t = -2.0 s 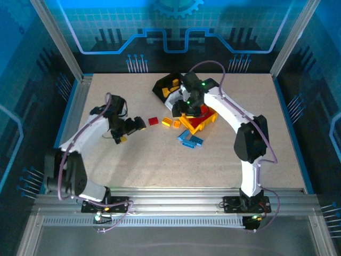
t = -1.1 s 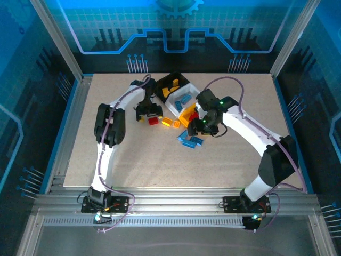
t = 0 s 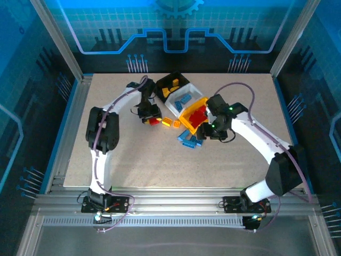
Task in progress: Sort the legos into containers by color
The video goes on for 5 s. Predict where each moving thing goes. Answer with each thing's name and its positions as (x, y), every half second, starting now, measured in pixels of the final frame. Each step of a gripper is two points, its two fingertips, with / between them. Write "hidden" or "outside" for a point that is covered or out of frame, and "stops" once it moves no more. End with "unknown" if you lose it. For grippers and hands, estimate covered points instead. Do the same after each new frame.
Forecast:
red lego brick: (154, 121) (191, 111) (197, 113) hidden hidden hidden (201, 112) hidden (200, 113) stops
blue lego brick: (189, 144) (189, 144) (189, 144) (189, 144) (189, 144) (188, 146) (186, 142) (184, 127) (174, 98) (181, 100) (181, 100)
robot's left gripper: (151, 122)/(158, 120) (187, 111)/(195, 108) (193, 114)/(204, 110) (183, 118)/(195, 113) (150, 129)/(162, 122) (146, 133)/(158, 125) (144, 136)/(156, 128) (143, 138)/(156, 130) (140, 146)/(153, 138) (136, 149)/(151, 141) (141, 144)/(155, 133)
robot's right gripper: (200, 138)/(212, 138) (210, 147)/(222, 148) (209, 153)/(221, 155) (194, 146)/(205, 145) (184, 144)/(194, 140) (182, 146)/(188, 142) (186, 144)/(189, 141) (183, 121)/(187, 121) (175, 91)/(179, 93) (179, 89)/(186, 92) (183, 103)/(195, 103)

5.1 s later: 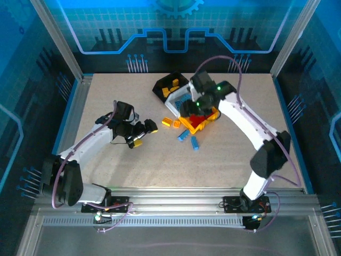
blue lego brick: (194, 143) (194, 143) (194, 143) (192, 143) (186, 129) (181, 101) (181, 100) (182, 102) hidden hidden hidden
robot's left gripper: (142, 142)/(156, 131) (144, 146)/(158, 135) (143, 146)/(157, 135) (143, 146)/(157, 136) (144, 146)/(158, 135) (141, 147)/(157, 138) (143, 150)/(160, 145) (143, 150)/(160, 146) (155, 143)/(172, 142) (173, 136)/(187, 142) (177, 133)/(187, 139)
robot's right gripper: (184, 114)/(196, 113) (193, 145)/(205, 141) (191, 146)/(201, 143) (192, 146)/(196, 145) (181, 130)/(185, 130) (179, 96)/(182, 97) (180, 95)/(184, 96) (179, 97)/(187, 100) (182, 102)/(192, 104) (200, 127)/(210, 129) (201, 127)/(212, 129)

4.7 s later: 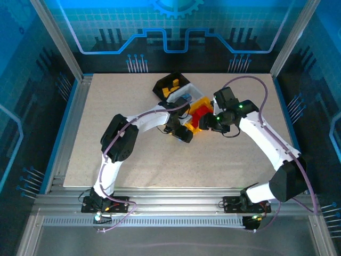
blue lego brick: (183, 135) (178, 138) (173, 141) (171, 136) (175, 121) (178, 105) (179, 102) stops
robot's left gripper: (174, 134)/(187, 141) (178, 133)/(186, 138) (175, 139)/(180, 141) (167, 139)/(171, 140) (177, 103)/(182, 102) (184, 98)/(190, 96) (169, 103)/(180, 100) (155, 125)/(172, 130) (158, 120)/(173, 126) stops
robot's right gripper: (202, 127)/(212, 129) (201, 128)/(211, 130) (199, 127)/(209, 130) (198, 127)/(208, 129) (201, 132)/(211, 135) (206, 138)/(216, 141) (200, 140)/(211, 143) (191, 138)/(202, 139) (195, 141)/(206, 142) stops

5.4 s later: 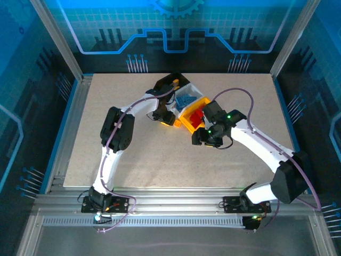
long yellow lego brick: (166, 122) (167, 111) (169, 96) (170, 85) stops
robot's left gripper: (162, 121)/(170, 124) (155, 120)/(163, 120) (163, 89)/(168, 82) (168, 89)/(170, 80) (169, 87)/(171, 77) (162, 89)/(169, 80) (156, 111)/(170, 108) (158, 131)/(173, 136) (161, 133)/(176, 138) (164, 125)/(179, 132) (171, 120)/(184, 127)
robot's right gripper: (195, 143)/(206, 145) (193, 142)/(204, 143) (192, 143)/(203, 144) (195, 146)/(205, 148) (194, 147)/(205, 148) (193, 146)/(204, 148) (192, 142)/(203, 144) (200, 140)/(210, 142) (204, 138)/(214, 142) stops

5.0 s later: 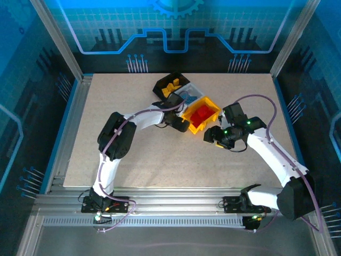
robot's left gripper: (171, 120)/(184, 127) (172, 121)/(182, 127) (173, 121)/(179, 125) (157, 114)/(163, 113) (165, 79)/(170, 76) (165, 87)/(173, 81) (153, 78)/(168, 74) (124, 110)/(142, 108) (104, 129)/(123, 126) (106, 125)/(124, 123) (111, 120)/(128, 119)
robot's right gripper: (205, 140)/(216, 144) (205, 140)/(215, 144) (205, 140)/(214, 145) (203, 139)/(213, 144) (202, 140)/(212, 144) (202, 136)/(212, 141) (203, 127)/(213, 131) (220, 120)/(232, 119) (229, 124)/(240, 124) (220, 124)/(231, 121) (220, 121)/(232, 118)

